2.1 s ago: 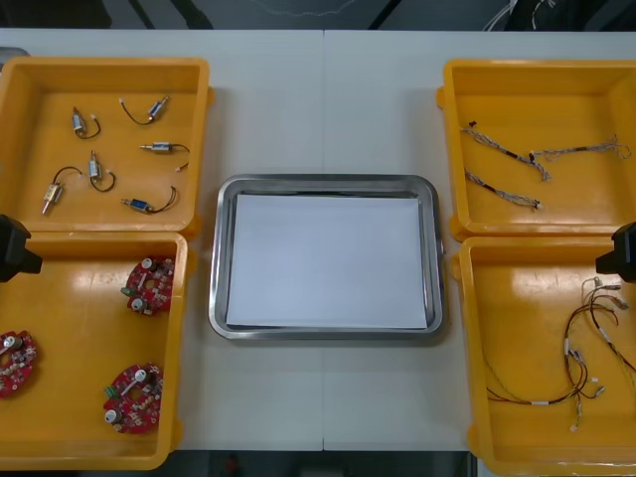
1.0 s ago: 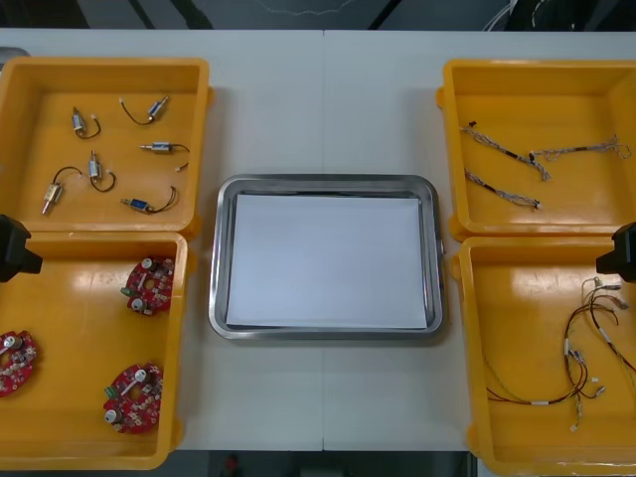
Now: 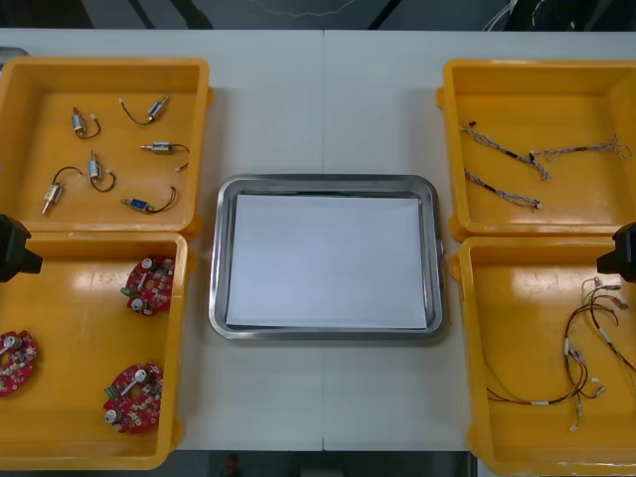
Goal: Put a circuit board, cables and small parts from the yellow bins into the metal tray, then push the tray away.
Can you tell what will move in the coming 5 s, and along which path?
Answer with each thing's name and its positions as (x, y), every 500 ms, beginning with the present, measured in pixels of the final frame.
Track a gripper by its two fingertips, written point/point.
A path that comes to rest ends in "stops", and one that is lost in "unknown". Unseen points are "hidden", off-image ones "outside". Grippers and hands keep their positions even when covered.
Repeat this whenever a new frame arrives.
red round circuit board: (9, 364) (9, 364) (9, 364) (9, 364) (9, 364) (9, 364) (9, 364) (7, 367) (6, 370) (4, 367) (12, 333)
robot's left gripper: (36, 268)/outside (36, 268)/outside (36, 268)/outside (32, 288)/outside (22, 296)/outside (19, 302)/outside (31, 324)/outside (34, 341)/(3, 341) (23, 341)/(15, 341) (25, 341)/(16, 341) (25, 305)/(15, 302)
robot's right gripper: (598, 268)/outside (599, 268)/outside (599, 268)/outside (601, 267)/outside (609, 268)/outside (620, 304)/outside (618, 319)/outside (604, 338)/(633, 327) (591, 349)/(619, 339) (589, 350)/(617, 340) (603, 347)/(604, 347)

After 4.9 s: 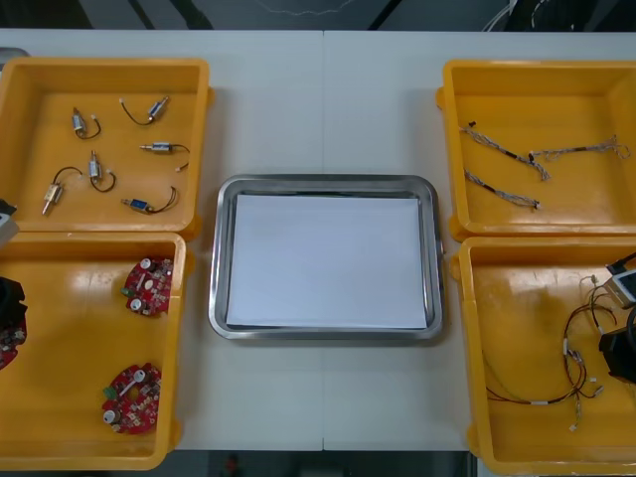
red round circuit board: (2, 340) (52, 303) (144, 290) (221, 284) (254, 283) (263, 281) stops
multicoloured wire harness: (608, 329) (627, 306) hidden (624, 228) (618, 237) (606, 263) (603, 264) (600, 265) (575, 269) (502, 271) (439, 273)
robot's left gripper: (21, 314)/(11, 311) (89, 273)/(79, 271) (178, 260)/(168, 258) (258, 254)/(247, 253) (274, 255)/(265, 255) (287, 256)/(265, 257) (287, 255)/(255, 256) (235, 205)/(201, 212) (140, 181)/(105, 179) (88, 187)/(56, 180) (50, 180)/(18, 172)
robot's right gripper: (603, 346)/(603, 346) outside outside outside outside (607, 272)/(607, 271) (605, 274)/(605, 273) (604, 274)/(605, 273) (576, 268)/(576, 268) (494, 258)/(494, 258) (417, 270)/(417, 270)

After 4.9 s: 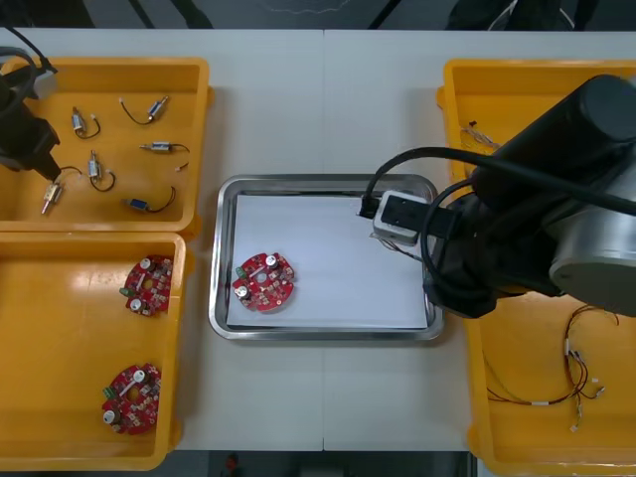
multicoloured wire harness: (443, 272) (421, 276) (398, 280) (376, 283) stops
small metal solenoid with lead: (56, 191) (56, 191) (56, 191) (56, 191) (58, 191) (63, 177) (95, 150) (184, 169) (244, 202) (254, 217) (254, 218)
robot's left gripper: (56, 180)/(25, 172) (47, 183)/(18, 170) (72, 192)/(45, 182) (74, 203)/(47, 191) (69, 192)/(62, 190) (74, 179)/(67, 176) (107, 147)/(100, 143) (196, 158)/(188, 156) (257, 199)/(249, 199) (262, 214)/(254, 213) (274, 218)/(244, 215)
robot's right gripper: (434, 268)/(434, 268) (369, 266)/(369, 265) (371, 276)/(371, 276) (369, 291)/(369, 290) (365, 314)/(366, 284) (383, 295)/(388, 262) (396, 255)/(409, 222) (474, 217)/(499, 191) (539, 180)/(574, 173) (567, 150)/(605, 150) (599, 136)/outside

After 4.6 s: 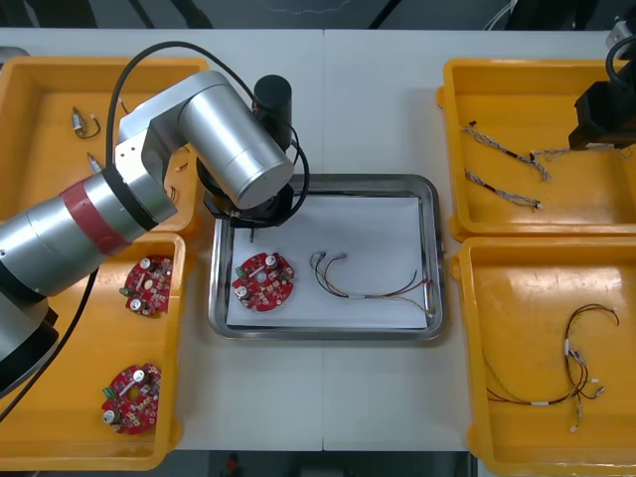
robot's left gripper: (262, 216)/(254, 215) (274, 218)/(244, 215) (265, 187)/(231, 188) (163, 132)/(126, 135) (98, 105)/(64, 111) (86, 99)/(54, 102) (94, 119)/(65, 123) (102, 128)/(74, 132) (93, 133)/(85, 134) (84, 133)/(75, 133) (96, 133)/(86, 131)
robot's right gripper: (572, 147)/(611, 147) (610, 132)/outside (630, 119)/outside (628, 110)/outside (597, 116)/(610, 144) (574, 120)/(582, 148) (561, 146)/(565, 173) (554, 144)/(557, 171) (554, 145)/(557, 171) (557, 161)/(557, 161) (563, 173)/(563, 173)

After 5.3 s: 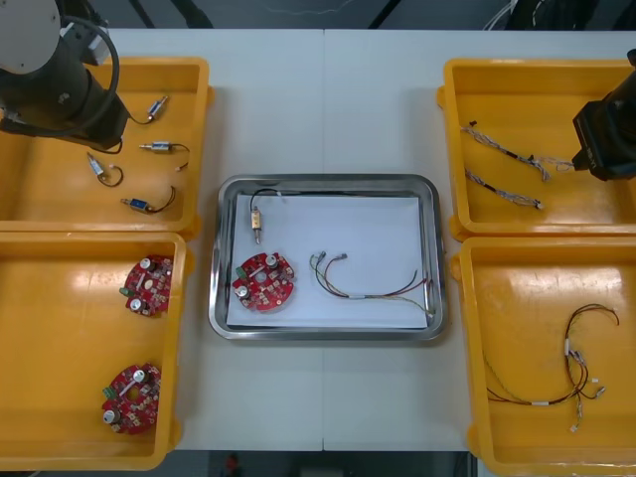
small metal solenoid with lead: (101, 137) (116, 144) (123, 142) (124, 143) (124, 142) (123, 141) stops
grey-white wire bundle: (586, 161) (599, 152) (613, 118) (567, 110) (525, 109) (475, 138) (437, 171) (413, 195) (388, 219) (378, 230) (378, 234)
robot's left gripper: (104, 141)/(94, 139) (119, 149)/(108, 147) (126, 147)/(115, 146) (127, 148)/(116, 146) (127, 148)/(117, 146) (125, 145)/(114, 143) stops
robot's right gripper: (574, 169)/(574, 170) (602, 154)/(602, 155) (627, 111)/(627, 111) (588, 99)/(589, 99) (539, 97)/(539, 97) (477, 132)/(478, 132) (439, 172)/(439, 172) (400, 183)/(400, 182) (389, 224)/(389, 224) (393, 239)/(401, 213) (394, 246)/(403, 216)

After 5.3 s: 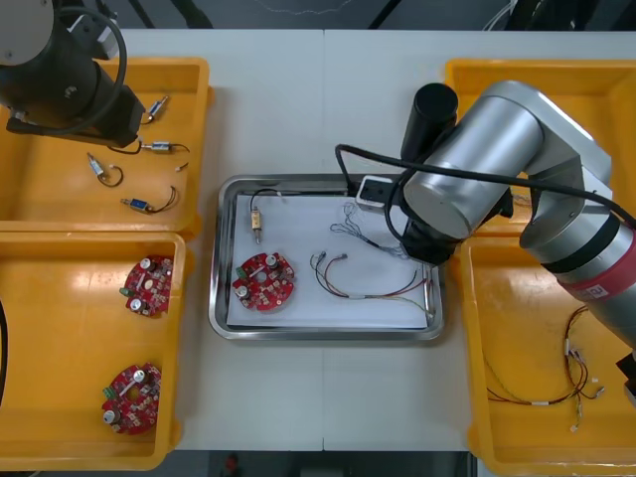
small metal solenoid with lead: (119, 137) (133, 141) (173, 152) hidden hidden hidden hidden (284, 230) stops
robot's left gripper: (122, 142)/(111, 140) (131, 144)/(120, 143) (191, 167)/(181, 166) (265, 202)/(256, 200) (287, 219)/(279, 217) (295, 223)/(286, 221) (299, 231)/(276, 226) (288, 219)/(255, 213) (201, 169)/(163, 168) (91, 178)/(52, 180) (27, 252)/outside
robot's right gripper: (420, 249)/(430, 219) (437, 194)/(461, 171) (487, 154)/(521, 143) (547, 129)/(586, 130) (619, 150)/outside outside outside outside outside (621, 249)/outside (504, 268)/(539, 255)

